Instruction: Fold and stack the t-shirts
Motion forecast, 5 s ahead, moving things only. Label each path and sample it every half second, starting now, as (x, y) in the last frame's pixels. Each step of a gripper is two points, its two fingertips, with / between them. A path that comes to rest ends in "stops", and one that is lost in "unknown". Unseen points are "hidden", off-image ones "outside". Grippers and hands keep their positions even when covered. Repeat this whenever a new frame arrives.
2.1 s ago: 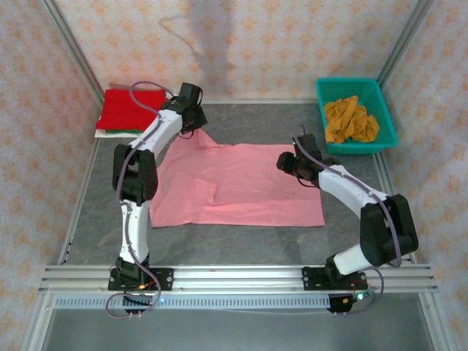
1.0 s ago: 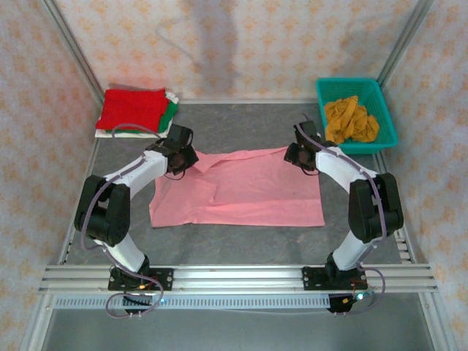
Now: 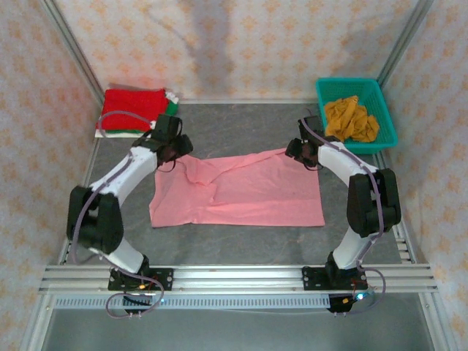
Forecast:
robot's left gripper: (174, 152)/(186, 146) (186, 159)/(189, 158) (178, 157)/(178, 157) (162, 176)/(164, 175) (165, 165)/(171, 162) (169, 180)/(174, 177) (177, 155)/(177, 155) (175, 142)/(184, 137) (162, 155)/(172, 150) (165, 170)/(173, 167) (169, 169)/(169, 169)

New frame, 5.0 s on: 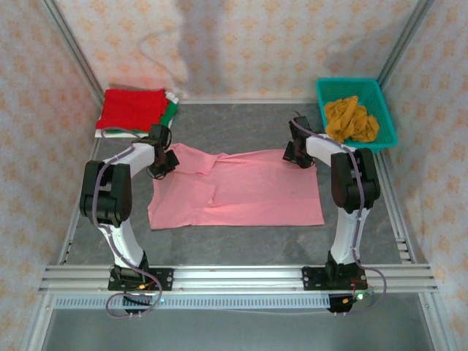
robot's left gripper: (169, 169)/(169, 169) (166, 161)/(169, 160) (167, 168)/(174, 164) (169, 167)/(171, 166) (168, 160)/(168, 160) (168, 156)/(168, 156) (169, 153)/(169, 153) (168, 153)/(168, 153) (160, 164)/(170, 159) (165, 167)/(169, 165) (168, 164)/(168, 164)
robot's right gripper: (290, 158)/(301, 162) (289, 158)/(300, 162) (289, 158)/(300, 163) (289, 158)/(300, 163) (289, 158)/(300, 163) (289, 149)/(302, 154) (294, 140)/(305, 145) (298, 144)/(310, 148) (299, 143)/(301, 144) stops

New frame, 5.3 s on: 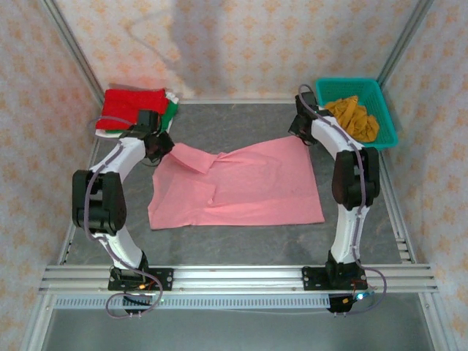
robot's left gripper: (167, 149)/(167, 149) (166, 134)/(166, 134) (164, 138)/(164, 138) (163, 162)/(163, 162) (163, 173)/(163, 173) (165, 173)/(165, 173) (166, 173)/(166, 173) (166, 173)/(166, 173) (166, 172)/(166, 172) (166, 166)/(166, 166) (166, 167)/(166, 167)
robot's right gripper: (302, 133)/(302, 133) (307, 140)/(307, 140) (313, 145)/(313, 145) (310, 158)/(313, 160) (301, 147)/(308, 150) (301, 164)/(310, 169) (304, 167)/(313, 172) (302, 168)/(311, 173) (306, 169)/(308, 170) (310, 167)/(311, 168) (311, 169)/(318, 173)

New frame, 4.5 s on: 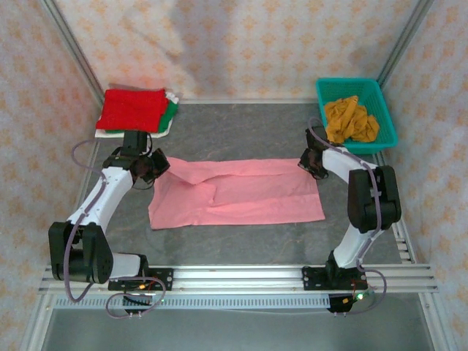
robot's left gripper: (166, 166)/(166, 166) (166, 167)/(166, 167) (166, 167)/(166, 167) (166, 167)/(166, 167) (166, 170)/(166, 170) (166, 171)/(166, 171) (166, 171)/(166, 171) (166, 171)/(166, 171) (166, 171)/(166, 171) (166, 171)/(166, 171) (151, 169)/(151, 169)
robot's right gripper: (310, 167)/(311, 168) (311, 169)/(318, 172) (311, 169)/(318, 173) (312, 169)/(317, 172) (314, 168)/(316, 170) (316, 169)/(316, 169) (317, 166)/(318, 166) (315, 164)/(320, 167) (316, 162)/(321, 165) (315, 161)/(316, 162) (314, 162)/(314, 162)

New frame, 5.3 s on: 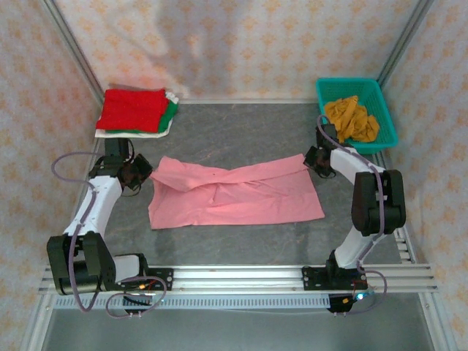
robot's left gripper: (148, 171)/(148, 171) (149, 173)/(149, 173) (149, 173)/(149, 173) (149, 172)/(149, 172) (151, 174)/(151, 174) (151, 174)/(151, 174) (155, 162)/(155, 162) (160, 129)/(160, 129) (166, 125)/(166, 125) (160, 151)/(160, 151) (158, 169)/(158, 169)
robot's right gripper: (311, 164)/(314, 166) (304, 168)/(309, 171) (304, 165)/(309, 169) (305, 165)/(308, 167) (308, 163)/(310, 164) (310, 162)/(310, 162) (312, 152)/(312, 152) (318, 141)/(318, 141) (319, 139)/(319, 139) (320, 152)/(320, 152) (319, 161)/(319, 161)

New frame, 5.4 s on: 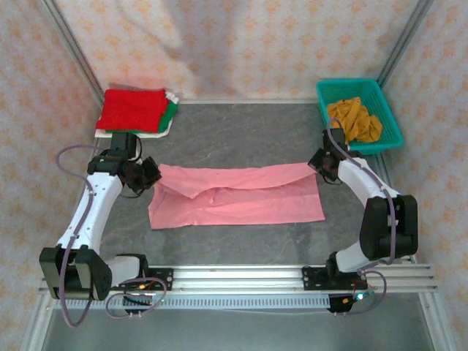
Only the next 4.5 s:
robot's left gripper: (158, 179)/(158, 179) (155, 207)/(162, 201) (183, 192)/(194, 192) (193, 198)/(195, 198) (189, 194)/(198, 195) (195, 201)/(195, 201) (180, 193)/(185, 194) (194, 190)/(195, 190) (200, 194)/(204, 196) (196, 195)/(198, 197)
robot's right gripper: (320, 166)/(320, 166) (316, 175)/(323, 180) (287, 162)/(296, 166) (283, 168)/(293, 171) (283, 169)/(293, 172) (283, 169)/(293, 172) (283, 170)/(293, 173) (283, 170)/(294, 173) (283, 172)/(294, 175) (288, 170)/(299, 174)

